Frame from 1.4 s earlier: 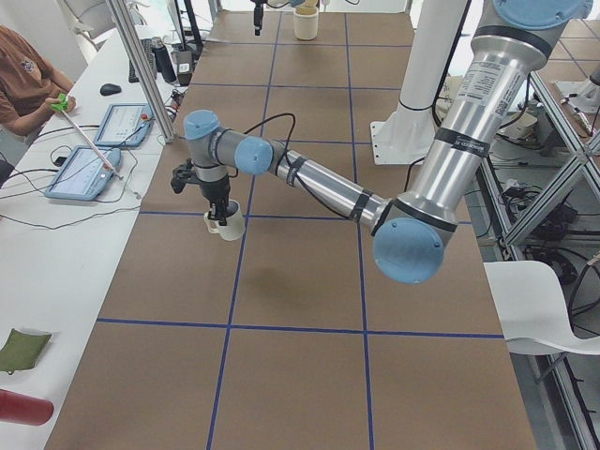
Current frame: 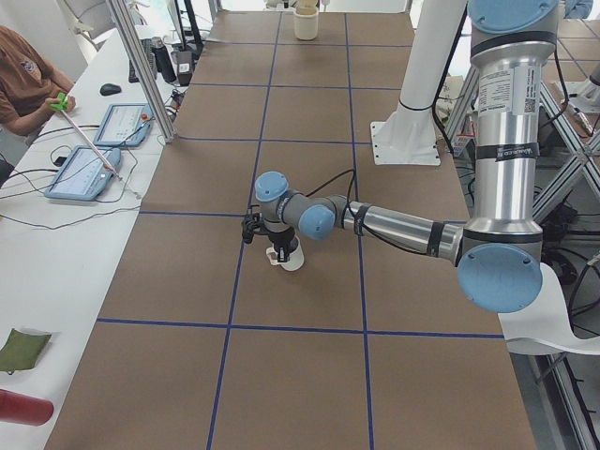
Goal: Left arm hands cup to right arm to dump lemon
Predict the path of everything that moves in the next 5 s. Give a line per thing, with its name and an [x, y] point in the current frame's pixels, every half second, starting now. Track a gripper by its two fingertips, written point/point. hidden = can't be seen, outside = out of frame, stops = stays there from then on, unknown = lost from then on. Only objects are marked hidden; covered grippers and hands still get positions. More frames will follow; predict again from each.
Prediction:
robot's left gripper: [286, 259]/[286, 258] [283, 265]/[284, 252] [264, 270]/[269, 245] [224, 280]/[237, 253] [215, 317]/[235, 287] [230, 331]/[245, 299] [232, 331]/[247, 299] [232, 329]/[246, 297] [235, 323]/[249, 291] stops
robot's right gripper: [287, 11]/[284, 4] [288, 10]/[287, 3] [290, 10]/[288, 3] [293, 6]/outside [300, 4]/outside [302, 4]/outside [301, 9]/[300, 2] stops

